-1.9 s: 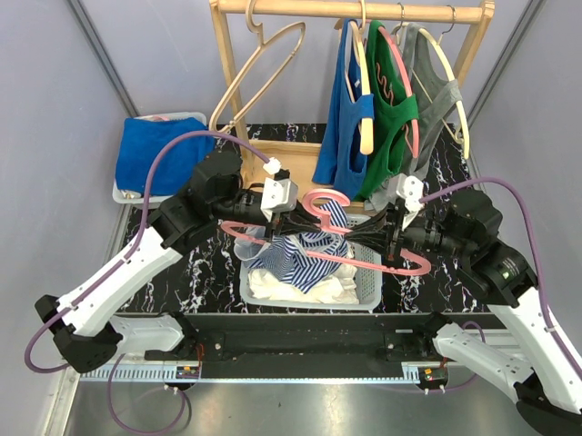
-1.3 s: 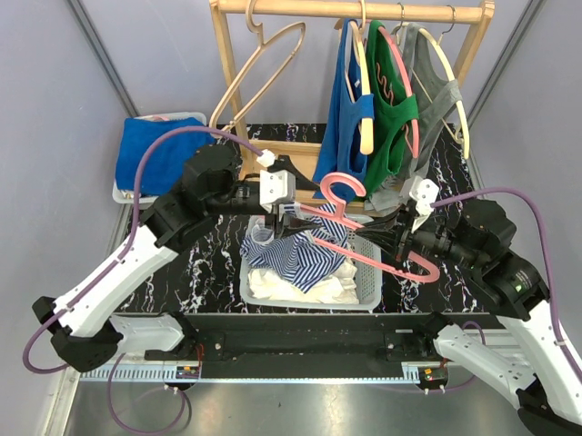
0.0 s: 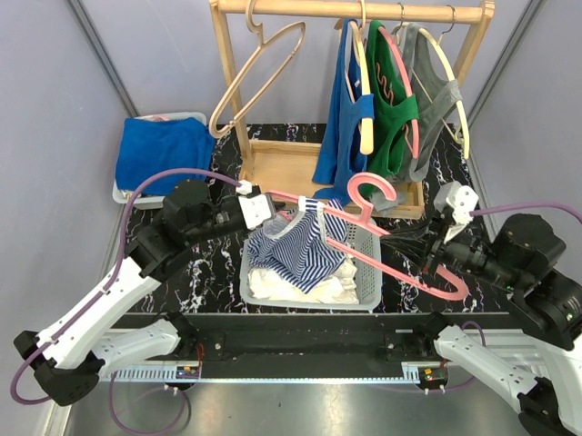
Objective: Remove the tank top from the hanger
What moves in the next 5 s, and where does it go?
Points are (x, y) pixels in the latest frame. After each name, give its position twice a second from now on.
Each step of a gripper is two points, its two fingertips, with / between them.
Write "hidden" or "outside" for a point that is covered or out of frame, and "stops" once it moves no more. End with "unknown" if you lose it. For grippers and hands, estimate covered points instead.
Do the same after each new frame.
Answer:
pink plastic hanger: (366, 236) (369, 239) (360, 232) (357, 230) (358, 230) (356, 226) (367, 237) (407, 254) (432, 263) (422, 253) (395, 238)
robot's left gripper: (285, 206)/(285, 206) (283, 199)/(289, 215) (305, 222)/(307, 239) (294, 221)/(296, 231) (296, 227)/(298, 236) (296, 224)/(301, 241) (290, 223)/(290, 223) (259, 196)/(259, 196) (278, 223)/(278, 223) (297, 276)/(296, 280) (298, 275)/(286, 308)
robot's right gripper: (383, 232)/(383, 232) (390, 238)/(390, 238) (371, 227)/(371, 227) (374, 226)/(374, 226) (373, 227)/(373, 227) (371, 224)/(371, 224) (374, 227)/(374, 227) (431, 255)/(431, 255) (461, 272)/(461, 272) (448, 255)/(448, 255) (417, 234)/(417, 234)

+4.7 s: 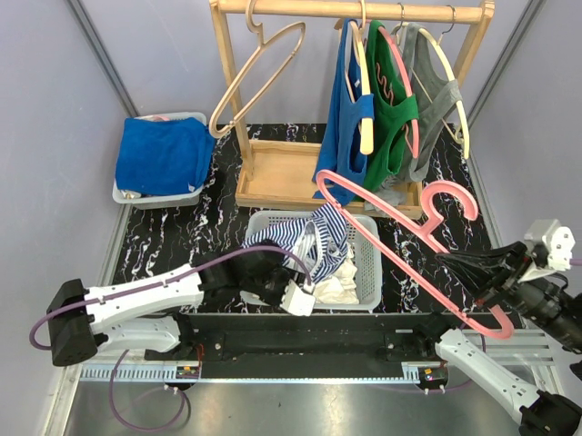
pink plastic hanger: (416, 246) (382, 234) (369, 250) (365, 248) (360, 245) (352, 239) (331, 225) (283, 200) (262, 187) (246, 144) (262, 99)
robot's left gripper: (297, 282)/(292, 298) (307, 256)/(298, 290) (308, 174)/(317, 215) (314, 166)/(318, 214) (321, 213)/(313, 255) (323, 226)/(322, 231) (306, 223)/(306, 225) (256, 202)/(257, 204) (240, 209)/(241, 210) (222, 178)/(223, 179) (236, 114)/(237, 115)
robot's right gripper: (440, 248)/(440, 248) (394, 232)/(394, 232) (376, 252)/(376, 252) (376, 241)/(376, 241) (375, 240)/(375, 240) (370, 236)/(370, 236) (366, 222)/(377, 206) (387, 213)/(412, 188) (380, 215)/(404, 193) (373, 218)/(396, 198) (373, 218)/(394, 199)

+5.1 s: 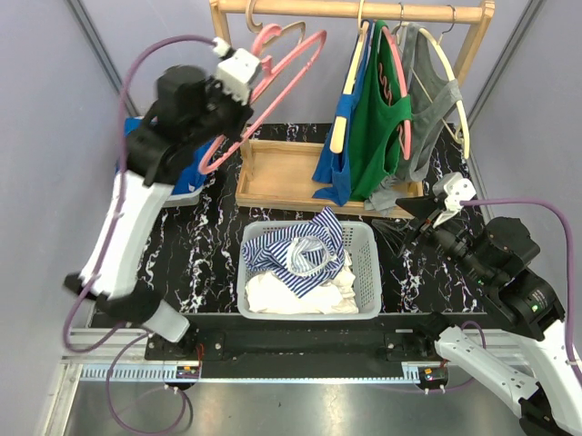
pink plastic hanger: (266, 91) (274, 92) (261, 124) (263, 167) (283, 196) (296, 218) (310, 228) (323, 234) (333, 238) (325, 230) (289, 221)
robot's left gripper: (250, 109)/(251, 110) (260, 109)/(262, 110) (259, 138)/(260, 140) (226, 204)/(227, 206) (263, 212)/(263, 214) (270, 220)/(270, 222) (269, 215)/(268, 231) (259, 218)/(258, 233) (260, 222)/(259, 228) (254, 230)/(254, 230) (208, 252)/(208, 253)
robot's right gripper: (373, 218)/(394, 199) (376, 219)/(396, 201) (360, 210)/(379, 190) (325, 208)/(335, 182) (325, 218)/(327, 187) (307, 226)/(308, 214) (317, 222)/(317, 222) (334, 228)/(334, 228) (341, 232)/(341, 232) (346, 232)/(347, 229) (356, 226)/(373, 195)

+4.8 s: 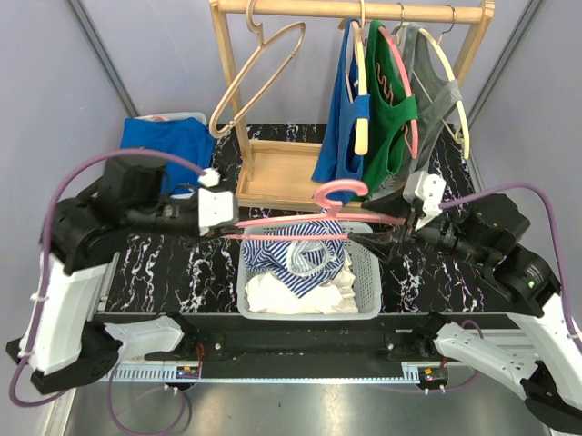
pink plastic hanger: (311, 221) (267, 222) (262, 164) (275, 99) (279, 72) (279, 66) (280, 66) (285, 70) (288, 71) (290, 73) (293, 74)
robot's left gripper: (243, 228)/(243, 229) (197, 255)/(197, 255) (217, 194)/(218, 195) (243, 129)/(244, 130) (250, 103)/(250, 103) (248, 102)/(255, 105) (225, 97)/(261, 119) (210, 110)/(245, 142) (209, 120)/(242, 152) stops
robot's right gripper: (349, 233)/(360, 205) (358, 220)/(377, 190) (366, 218)/(386, 189) (362, 218)/(381, 191) (355, 219)/(373, 194) (356, 204)/(377, 183) (337, 131)/(367, 120) (336, 89)/(369, 79) (346, 82)/(375, 75) (352, 96)/(358, 94) (366, 82)/(372, 81)

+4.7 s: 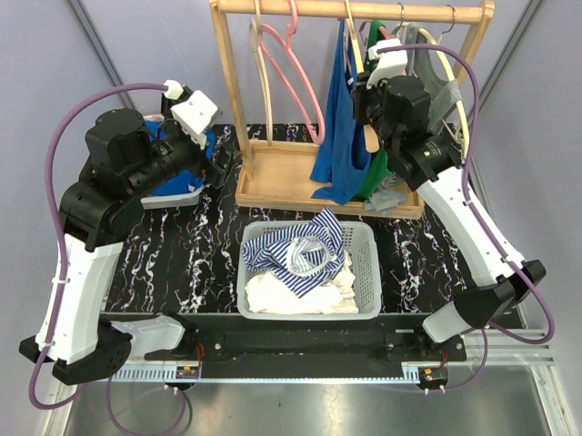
blue tank top: (343, 124) (348, 122) (356, 134) (383, 133) (357, 175) (334, 205) (325, 220) (316, 236) (316, 242) (313, 236) (300, 227)
wide cream hanger: (357, 78) (368, 77) (379, 102) (434, 82) (382, 117) (341, 158) (330, 182) (320, 205) (307, 209) (293, 198) (280, 188)
robot's left gripper: (208, 120)/(242, 152) (208, 125)/(240, 157) (205, 127)/(237, 161) (206, 128)/(238, 162) (203, 131)/(236, 165) (210, 138)/(237, 178) (232, 173)/(244, 221) (261, 159)/(269, 201) (262, 201)/(262, 202) (256, 190)/(256, 194) (247, 184)/(248, 187)
robot's right gripper: (356, 93)/(362, 92) (368, 77)/(375, 76) (378, 120)/(383, 118) (490, 126)/(496, 120) (402, 145)/(407, 140) (368, 192)/(370, 186) (349, 208)/(351, 203) (346, 215)/(347, 211) (347, 213)/(348, 208) (362, 196)/(377, 178) (361, 187)/(376, 177)

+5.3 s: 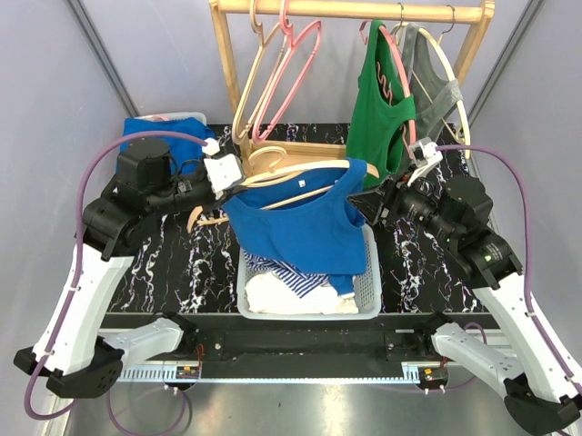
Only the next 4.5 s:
blue tank top: (300, 225) (300, 226) (300, 227) (303, 223) (297, 225) (292, 234) (295, 247) (299, 254) (299, 253) (297, 249)
wide cream hanger: (281, 187) (281, 188) (280, 190) (270, 198) (268, 193) (281, 186) (290, 201) (299, 222) (303, 217) (311, 211)
robot's left gripper: (247, 183)/(248, 186) (247, 185)/(249, 188) (247, 186)/(248, 190) (232, 198)/(233, 201) (225, 186)/(227, 190) (239, 182)/(241, 186) (254, 196)/(255, 200) (263, 211)/(263, 215) (265, 206)/(265, 210) (268, 199)/(268, 203)
robot's right gripper: (349, 196)/(363, 190) (341, 185)/(355, 179) (346, 178)/(346, 178) (379, 171)/(379, 171) (376, 182)/(376, 182) (354, 212)/(372, 204) (379, 230)/(391, 202) (354, 211)/(364, 187) (345, 221)/(350, 195) (347, 214)/(348, 211)

